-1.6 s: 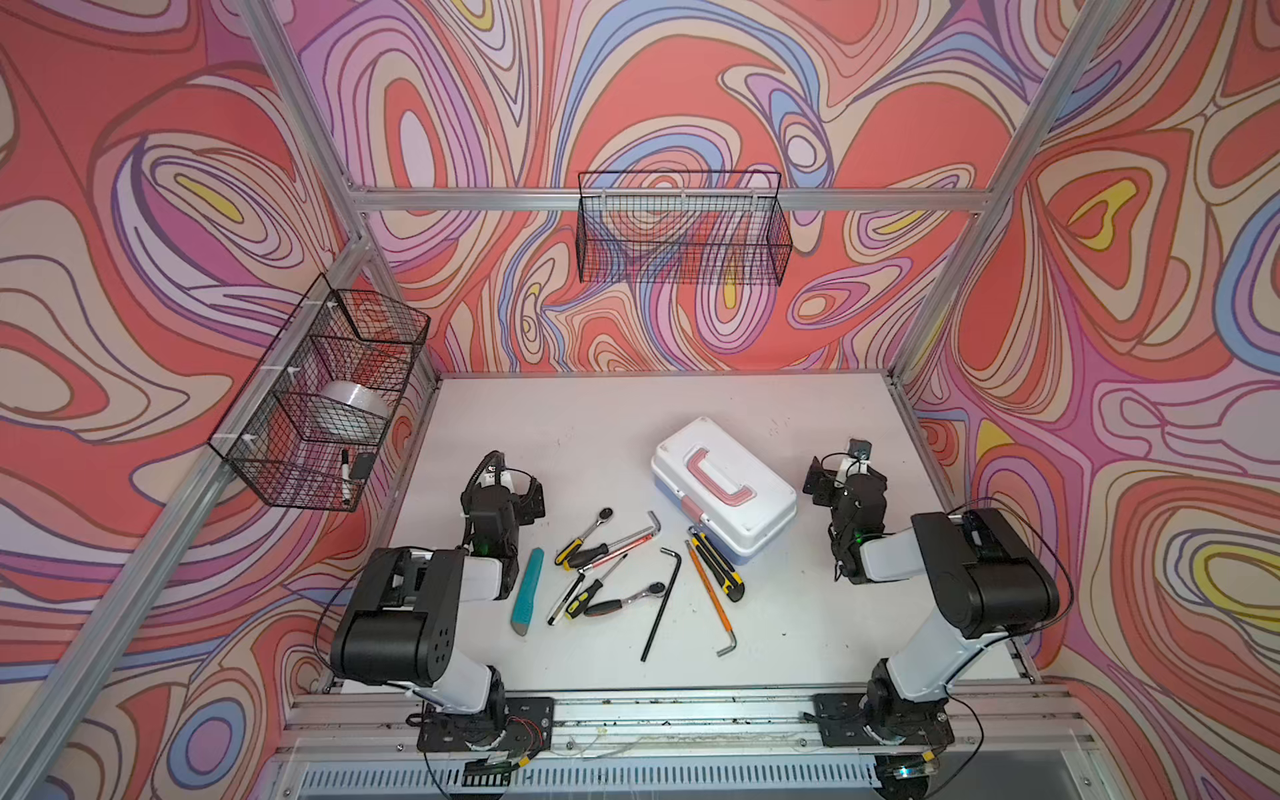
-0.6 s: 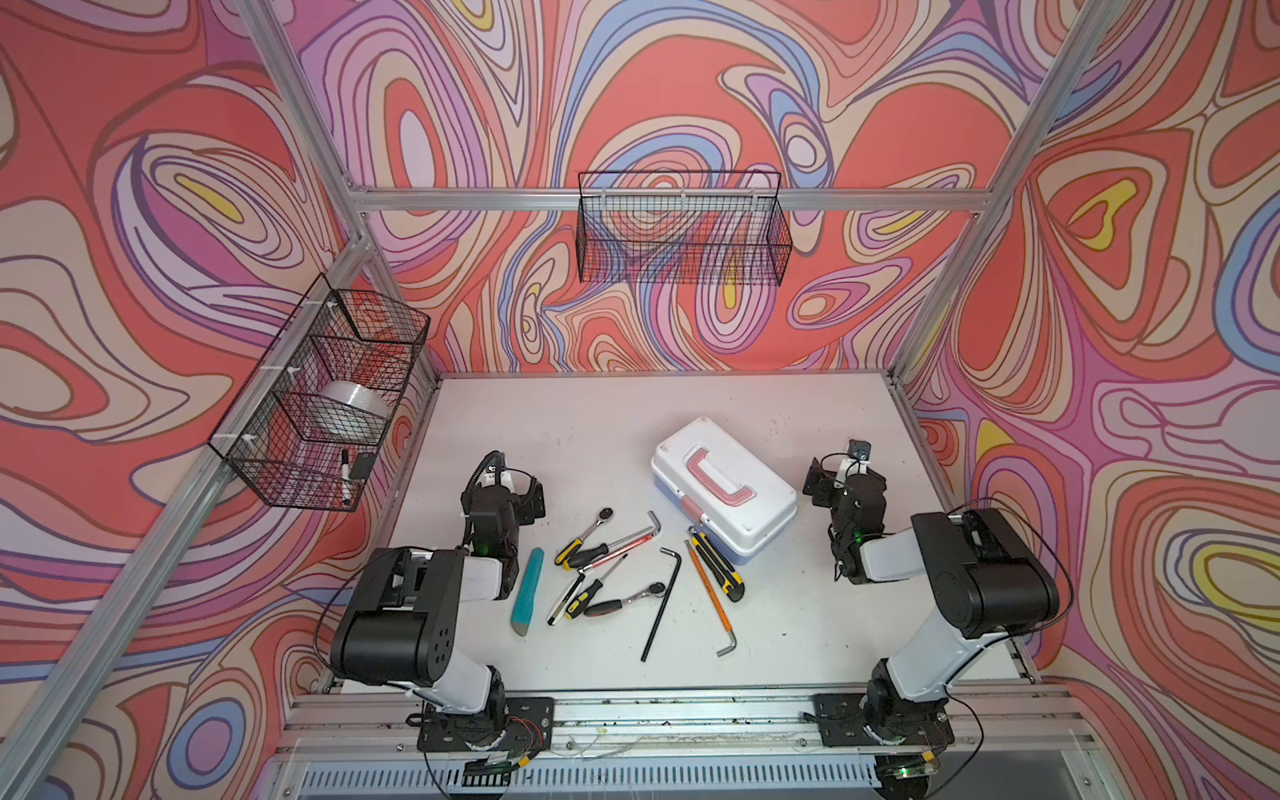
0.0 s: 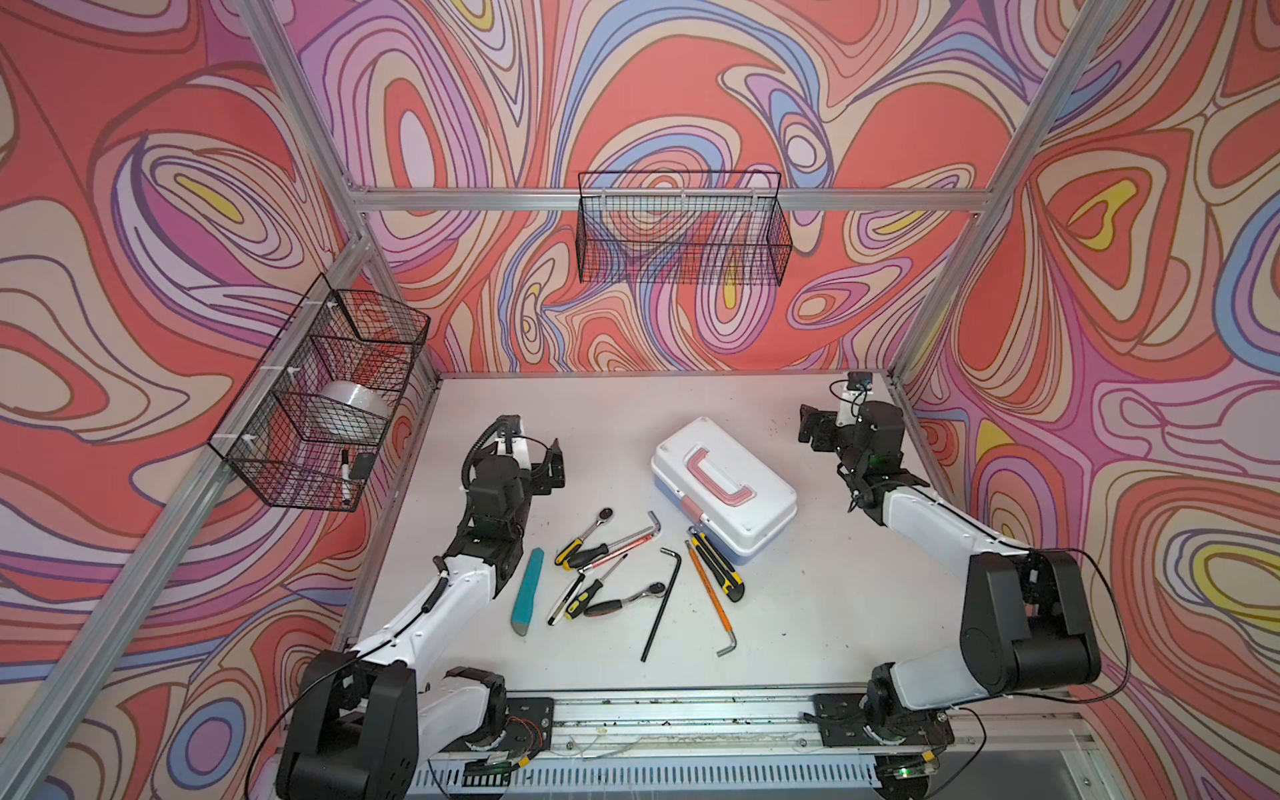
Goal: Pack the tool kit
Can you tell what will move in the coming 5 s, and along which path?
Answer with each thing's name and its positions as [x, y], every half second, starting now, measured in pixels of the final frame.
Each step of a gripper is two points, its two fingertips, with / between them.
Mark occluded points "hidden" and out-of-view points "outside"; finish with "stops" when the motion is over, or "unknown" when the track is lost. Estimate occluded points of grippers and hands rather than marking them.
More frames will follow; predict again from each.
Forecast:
blue toolbox with white lid: [724, 488] [726, 488] [728, 488] [734, 488] [755, 487] [782, 484] [782, 486] [782, 486] [781, 486] [774, 486] [764, 486]
robot's left gripper: [504, 442]/[556, 442] [613, 469]/[654, 487] [658, 483]/[681, 496] [679, 491]/[695, 501] [701, 486]/[716, 497] [715, 474]/[737, 490] [701, 497]/[728, 524] [702, 488]/[730, 519] [708, 488]/[739, 525] [708, 495]/[740, 531] [698, 492]/[731, 526]
robot's right gripper: [802, 408]/[847, 410] [728, 443]/[766, 428] [721, 468]/[755, 449] [720, 471]/[750, 452] [741, 467]/[771, 454] [776, 465]/[811, 460] [780, 468]/[815, 463] [780, 468]/[815, 464] [779, 469]/[813, 463] [768, 470]/[801, 460] [757, 473]/[789, 460]

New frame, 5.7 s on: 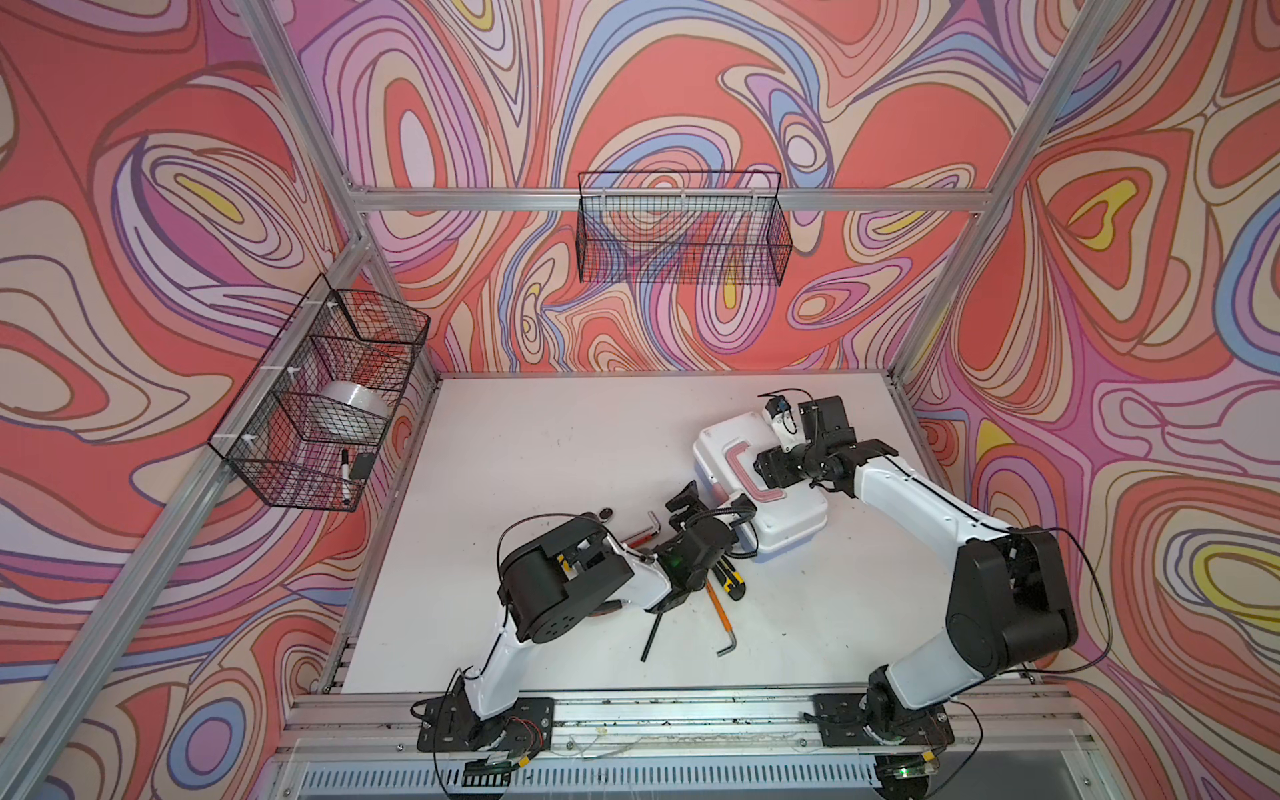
robot's left gripper: [697, 483]/[726, 514] [695, 482]/[724, 512] [694, 485]/[722, 511] [687, 480]/[716, 502] [680, 481]/[716, 507] [666, 486]/[709, 510] [665, 490]/[705, 513] [676, 474]/[716, 493] [680, 474]/[719, 491] [686, 477]/[724, 490] [701, 481]/[737, 488]
robot's right gripper: [756, 473]/[786, 460] [756, 473]/[786, 460] [755, 472]/[785, 459] [753, 470]/[784, 458] [753, 467]/[784, 456] [753, 467]/[784, 457] [751, 462]/[782, 454] [752, 456]/[783, 451] [755, 455]/[785, 453] [765, 456]/[792, 461] [773, 451]/[795, 460]

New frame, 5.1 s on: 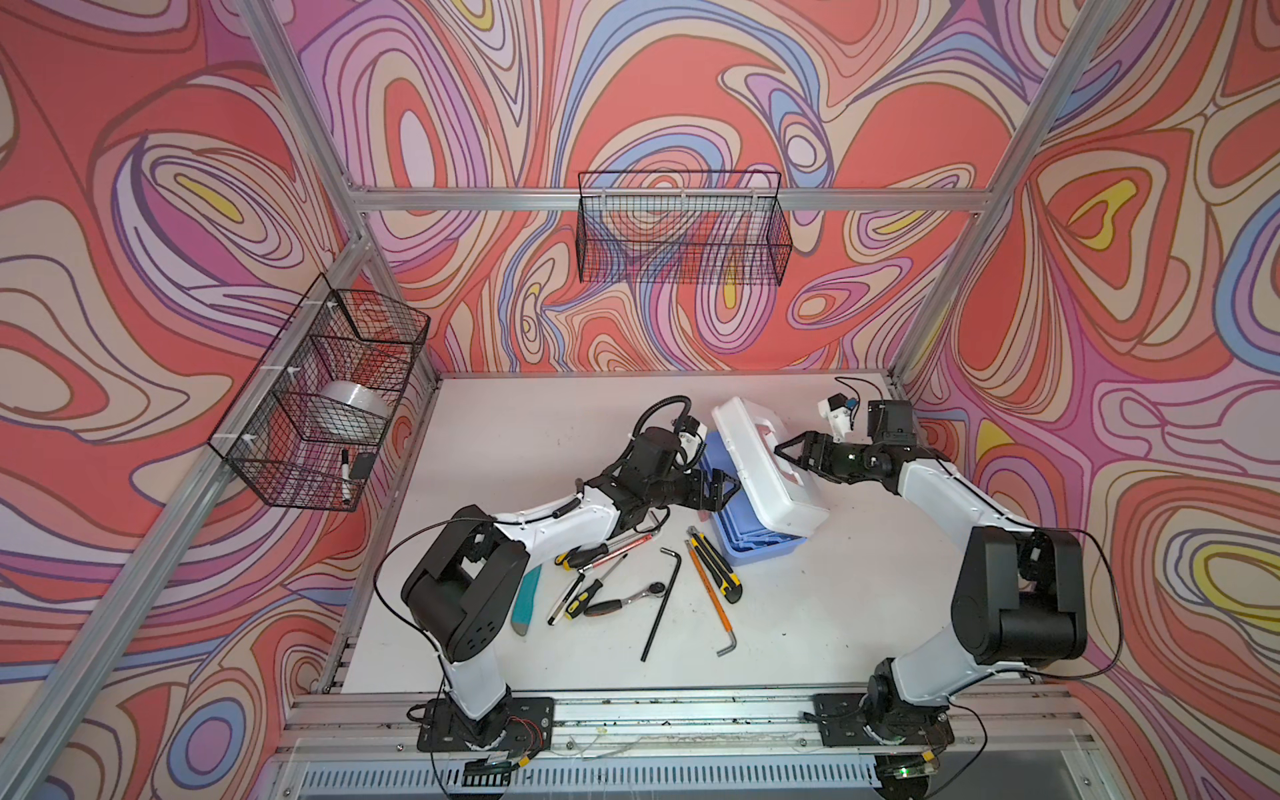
blue toolbox with white lid: [764, 482] [765, 483] [767, 483] [769, 481] [770, 479] [773, 475] [778, 471] stops
robot's left gripper: [703, 478]/[739, 485] [700, 472]/[734, 476] [704, 478]/[724, 479] [701, 485]/[718, 485] [701, 489]/[716, 488] [707, 482]/[716, 481] stops
robot's right gripper: [776, 451]/[796, 461] [786, 452]/[801, 465] [799, 451]/[810, 468] [807, 450]/[812, 468] [811, 446]/[814, 464] [812, 445]/[812, 464] [817, 442]/[808, 462] [825, 441]/[821, 460] [833, 440]/[842, 461] [852, 436]/[870, 456] [861, 432]/[884, 449]

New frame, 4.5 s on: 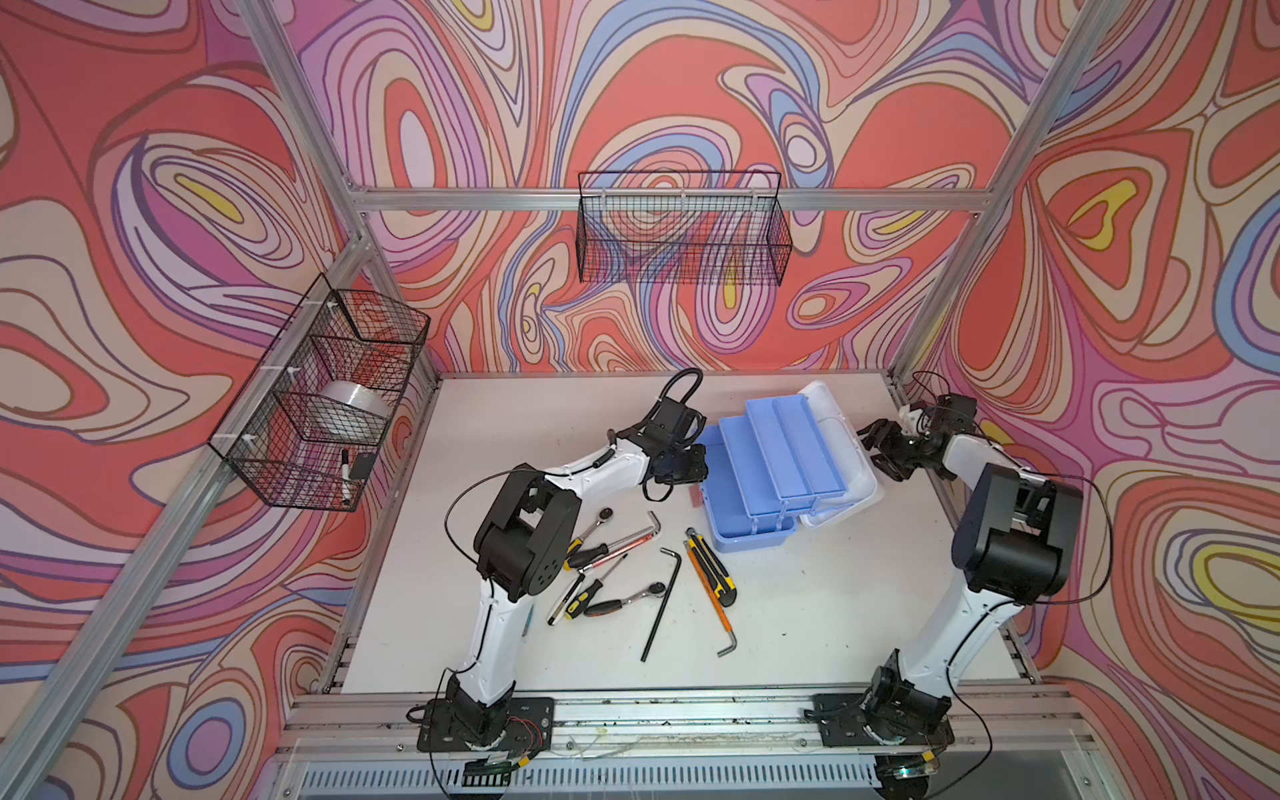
robot's left gripper: [699, 473]/[708, 471] [697, 475]/[710, 473] [692, 470]/[718, 468] [680, 450]/[724, 450] [636, 460]/[682, 459] [564, 478]/[611, 466] [512, 504]/[557, 481] [505, 515]/[550, 491] stops
robot's right gripper: [850, 437]/[868, 458] [863, 433]/[886, 451] [846, 414]/[873, 426] [805, 421]/[830, 426] [733, 453]/[750, 445] [663, 525]/[673, 508] [627, 590]/[630, 572] [634, 608]/[635, 591] [632, 605]/[631, 594] [633, 597]/[633, 594] [630, 592]/[630, 590]

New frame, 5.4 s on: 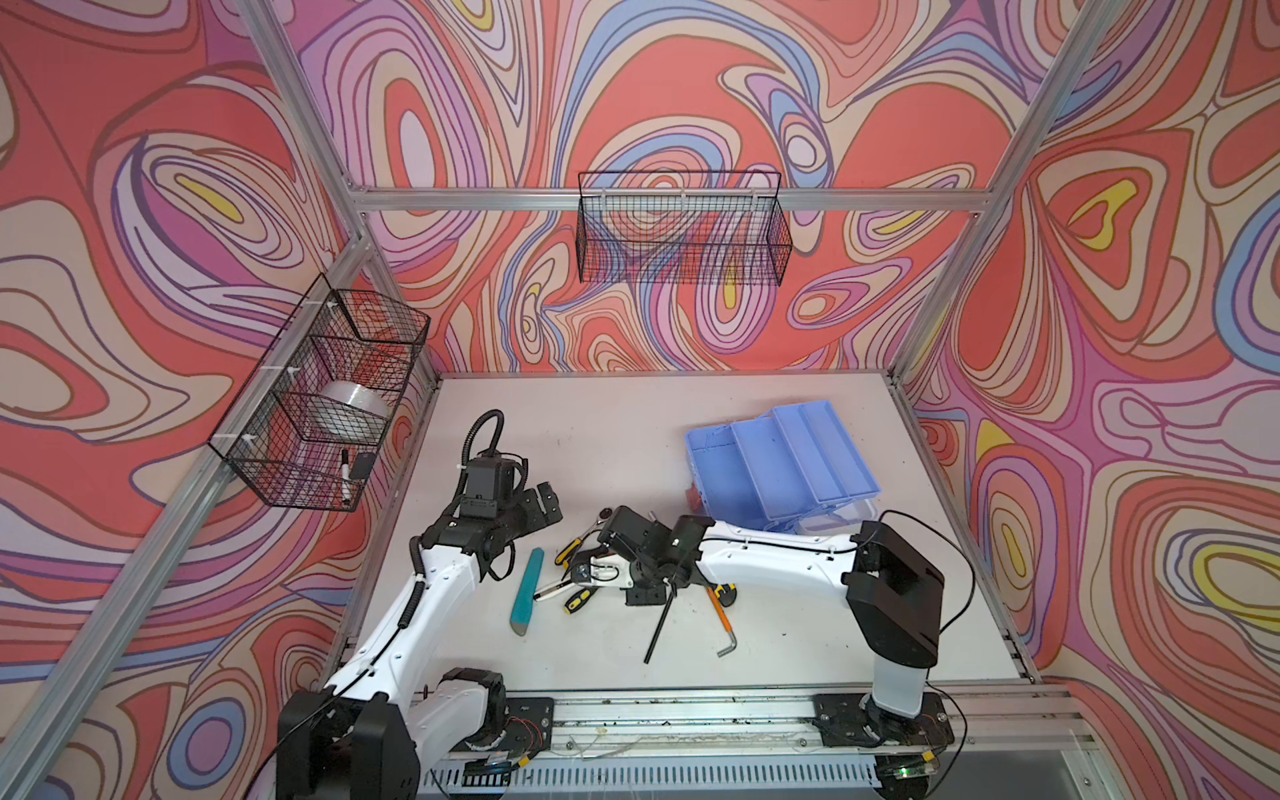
black-handled ratchet: [618, 584] [634, 530] [712, 482] [790, 434] [805, 443] [804, 452] stops
robot's left gripper: [507, 518]/[554, 499] [532, 521]/[576, 512] [561, 520]/[596, 520] [567, 518]/[601, 519] [568, 516]/[602, 518] [569, 515]/[603, 517] [578, 515]/[603, 517] [577, 528]/[600, 530] [580, 536]/[597, 537] stops
robot's right gripper: [626, 581]/[626, 579] [643, 537]/[644, 535] [729, 446]/[731, 445] [800, 427]/[802, 426] [799, 446]/[802, 446] [801, 460]/[803, 459] [797, 461]/[810, 458] [796, 453]/[819, 450] [798, 442]/[825, 439] stops

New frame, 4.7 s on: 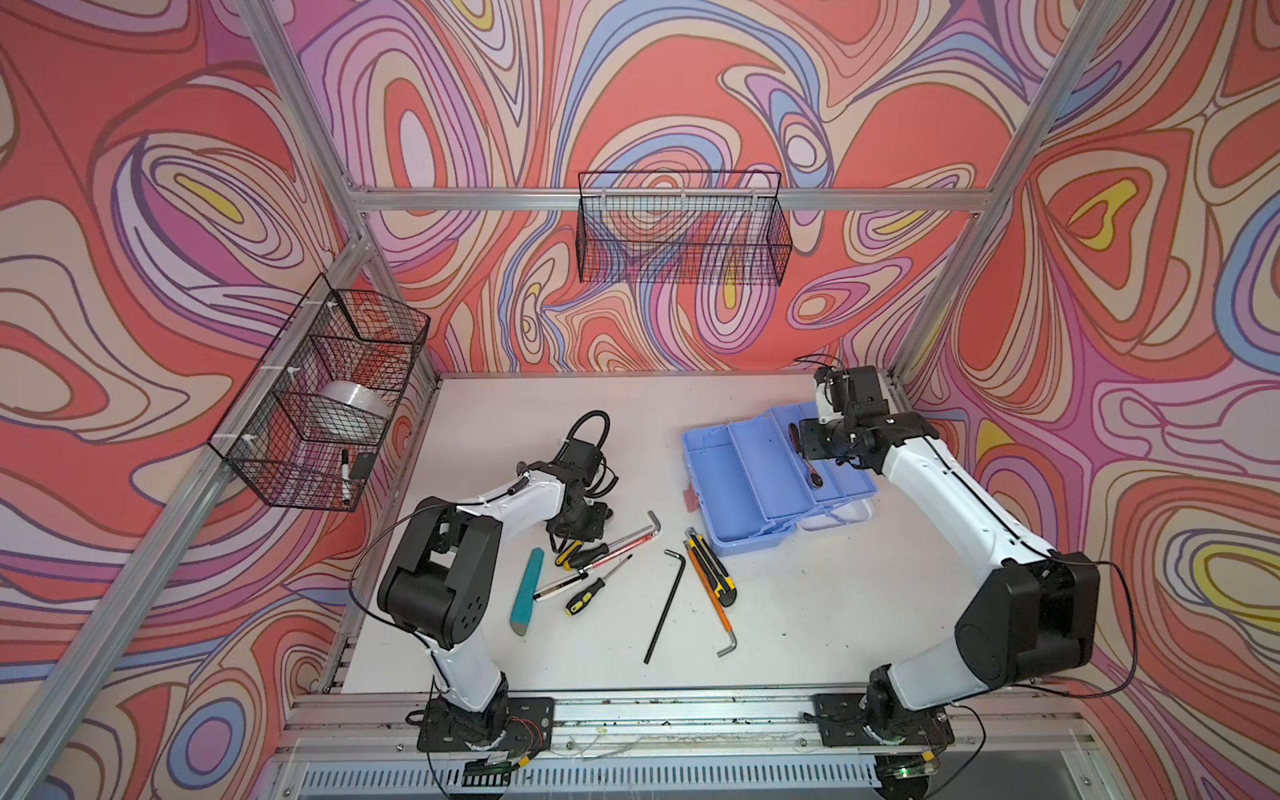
small yellow-handled ratchet: [584, 536] [588, 536] [597, 524] [612, 498] [639, 467] [670, 453] [688, 447] [696, 450] [722, 450] [783, 447] [813, 449]
robot's left gripper: [586, 533]/[595, 534] [591, 528]/[597, 529] [597, 518]/[601, 518] [613, 494]/[617, 495] [640, 454]/[643, 453] [673, 447]/[675, 446] [694, 439]/[697, 438] [695, 441]/[699, 439] [670, 445]/[704, 433] [633, 465]/[670, 453] [626, 473]/[664, 460]
robot's right gripper: [801, 439]/[828, 436] [803, 441]/[830, 438] [806, 443]/[833, 440] [786, 448]/[811, 448] [733, 451]/[751, 452] [687, 465]/[702, 465] [683, 468]/[694, 467] [691, 470]/[694, 470] [724, 471]/[729, 470] [796, 463]/[802, 463] [821, 467]/[827, 466]

